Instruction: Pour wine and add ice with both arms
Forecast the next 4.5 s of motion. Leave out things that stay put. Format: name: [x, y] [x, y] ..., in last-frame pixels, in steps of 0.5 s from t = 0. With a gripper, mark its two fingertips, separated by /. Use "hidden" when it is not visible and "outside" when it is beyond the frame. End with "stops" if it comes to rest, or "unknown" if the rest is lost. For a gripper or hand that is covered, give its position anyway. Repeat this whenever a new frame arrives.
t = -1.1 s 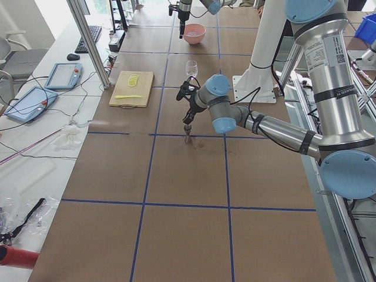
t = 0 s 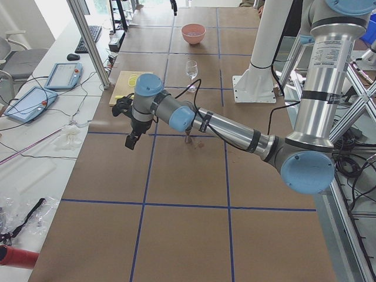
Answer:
robot's left gripper: [132, 152]/[143, 138] [143, 187]/[153, 169] [155, 202]/[162, 181] [162, 203]/[166, 182] stops
robot's right gripper: [177, 16]/[174, 10] [179, 8]/[177, 4] [180, 7]/[179, 3] [181, 6]/[181, 3] [185, 6]/[184, 2] stops

